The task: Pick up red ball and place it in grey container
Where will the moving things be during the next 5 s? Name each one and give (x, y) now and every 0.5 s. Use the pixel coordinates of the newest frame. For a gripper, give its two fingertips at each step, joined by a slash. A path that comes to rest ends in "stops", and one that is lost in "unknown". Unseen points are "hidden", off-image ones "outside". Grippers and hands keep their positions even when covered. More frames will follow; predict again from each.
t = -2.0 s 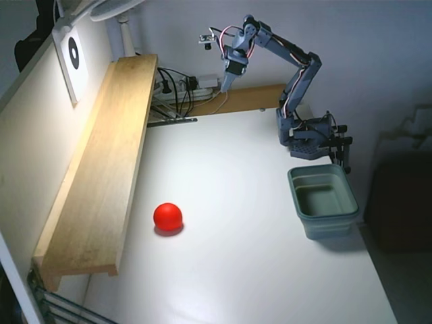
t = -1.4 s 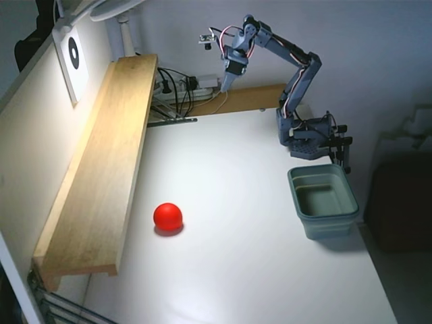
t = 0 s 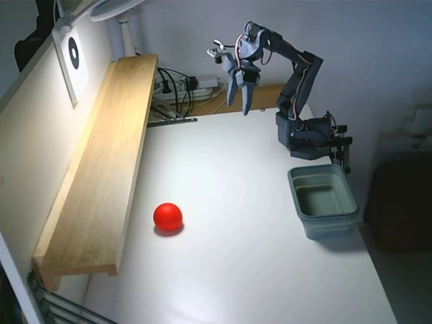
gripper: (228, 106)/(242, 118) (228, 106)/(242, 118) (230, 107)/(244, 119) (237, 124)/(251, 136) (240, 139)/(253, 152) (241, 150)/(254, 163) (228, 147)/(240, 161) (221, 148)/(233, 161) (222, 158)/(234, 171) (224, 161)/(239, 174) (224, 162)/(239, 176)

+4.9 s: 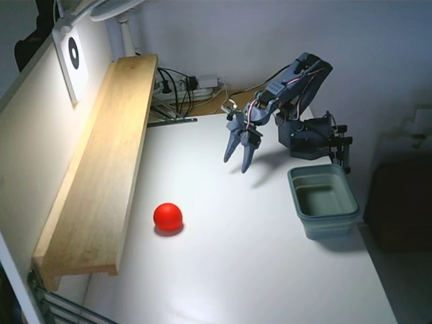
gripper: (224, 161)/(239, 174) (224, 170)/(239, 183) (214, 180)/(229, 194) (203, 185)/(217, 199) (195, 188)/(209, 203) (200, 193)/(216, 207) (200, 193)/(216, 207) (195, 191)/(211, 205) (190, 188)/(206, 202) (191, 192)/(208, 206) (190, 197)/(206, 211)

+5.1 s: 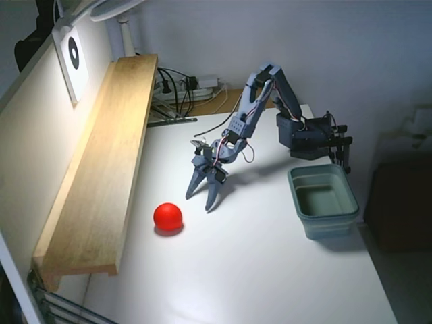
red ball: (168, 217) (168, 217) (168, 217) (168, 217) (167, 218) (163, 219) (163, 219) (163, 219) (166, 217) (177, 210) (194, 200)
gripper: (186, 197)/(202, 212) (171, 206)/(187, 221) (169, 217)/(187, 232) (166, 218)/(183, 233) (159, 222)/(176, 238) (154, 225)/(169, 239) (154, 226)/(166, 237) (154, 226)/(166, 237) (155, 225)/(166, 236) (168, 218)/(179, 228) (186, 208)/(198, 217)

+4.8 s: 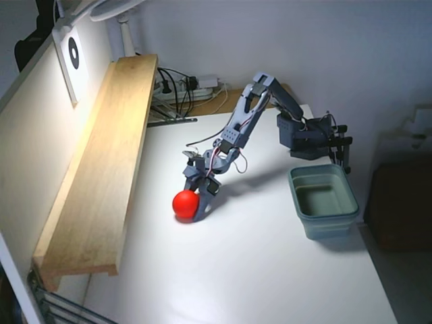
red ball: (186, 204) (205, 194) (202, 185) (200, 181) (195, 167) (190, 155) (198, 159) (234, 169) (268, 177) (289, 178) (296, 170)
gripper: (177, 213)/(189, 222) (196, 202)/(208, 211) (195, 194)/(207, 203) (191, 187)/(203, 196) (186, 175)/(199, 184) (182, 163)/(194, 171) (187, 166)/(201, 175) (219, 181)/(239, 187) (259, 190)/(284, 193) (283, 193)/(309, 194) (287, 183)/(313, 184)

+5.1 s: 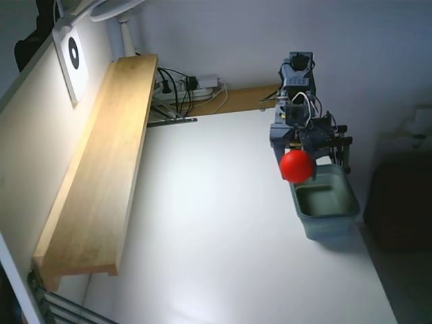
red ball: (296, 166) (310, 165) (311, 165) (311, 156) (311, 148) (314, 156) (324, 205) stops
gripper: (287, 181)/(313, 181) (300, 180)/(327, 180) (303, 180)/(329, 180) (302, 170)/(328, 169) (302, 162)/(328, 161) (301, 158)/(338, 156) (301, 157)/(340, 155) (295, 159)/(332, 158) (263, 155)/(291, 158) (227, 138)/(241, 143) (214, 119)/(218, 123)

